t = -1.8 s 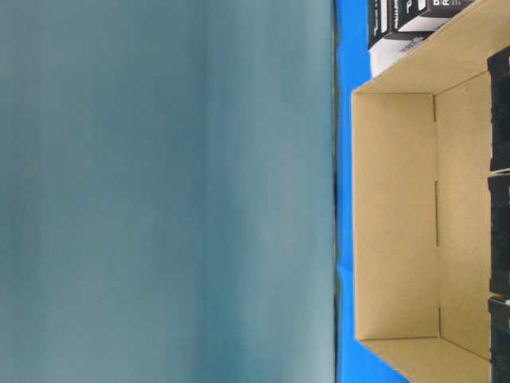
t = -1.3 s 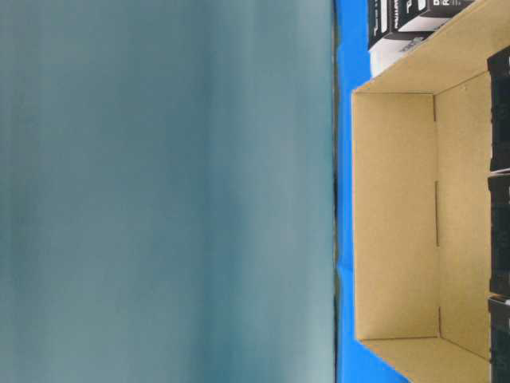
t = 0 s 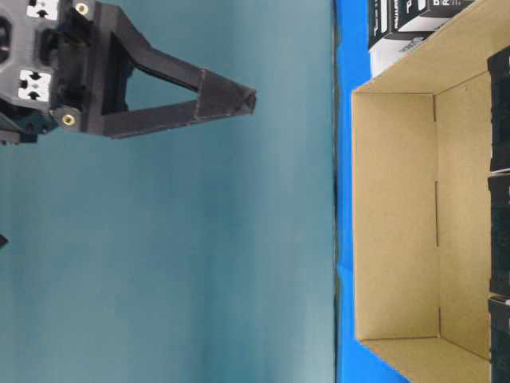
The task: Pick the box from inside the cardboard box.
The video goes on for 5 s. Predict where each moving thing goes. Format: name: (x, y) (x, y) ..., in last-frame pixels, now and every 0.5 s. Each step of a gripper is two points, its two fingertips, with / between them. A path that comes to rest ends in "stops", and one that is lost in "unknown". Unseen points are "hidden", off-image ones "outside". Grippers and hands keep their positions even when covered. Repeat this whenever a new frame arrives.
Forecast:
small black and white Dynamixel box: (502, 110) (502, 110) (502, 110) (502, 110) (502, 110) (502, 110) (500, 111) (494, 114) (485, 117) (476, 120) (472, 119)
robot's right gripper: (234, 112)/(233, 113) (293, 130)/(289, 135) (434, 141)/(388, 143) (479, 150)/(422, 148) outside/(452, 144) outside/(463, 140) outside/(466, 130) (508, 134)/(447, 130) (477, 129)/(428, 120) (453, 138)/(410, 124) (446, 136)/(405, 121)

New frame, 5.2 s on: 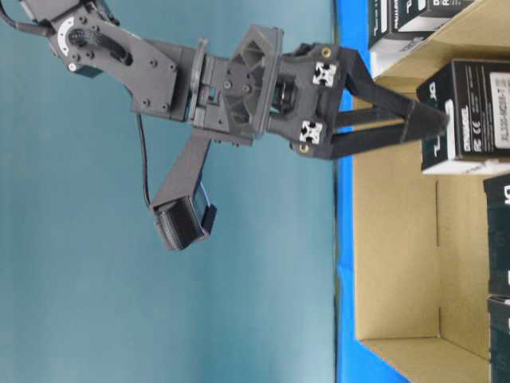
small black and white Dynamixel box: (470, 117) (469, 109) (469, 106) (469, 106) (469, 106) (469, 106) (469, 106) (469, 106) (468, 106) (461, 109) (388, 126)
robot's right gripper: (440, 132)/(400, 119) (419, 139)/(382, 127) (386, 128)/(345, 155) (393, 74)/(351, 129) (216, 81)/(223, 134) (309, 78)/(287, 131) (450, 103)/(391, 153) outside/(442, 141) outside/(447, 145) (502, 101)/(455, 134) (403, 135)/(371, 161)

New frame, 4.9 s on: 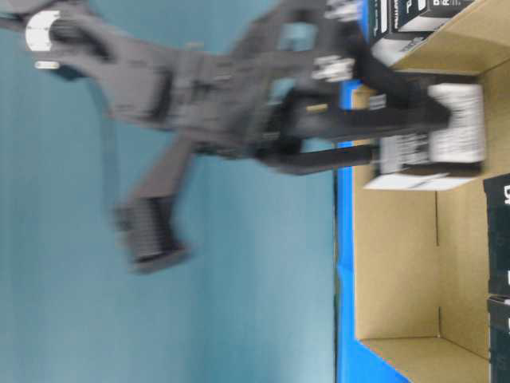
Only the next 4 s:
small black and white Dynamixel box: (426, 130) (180, 104) (122, 70) (121, 3) hidden hidden hidden hidden hidden
robot's right gripper: (441, 132)/(402, 160) (178, 107)/(183, 133) (86, 74)/(107, 100) outside outside outside outside outside outside

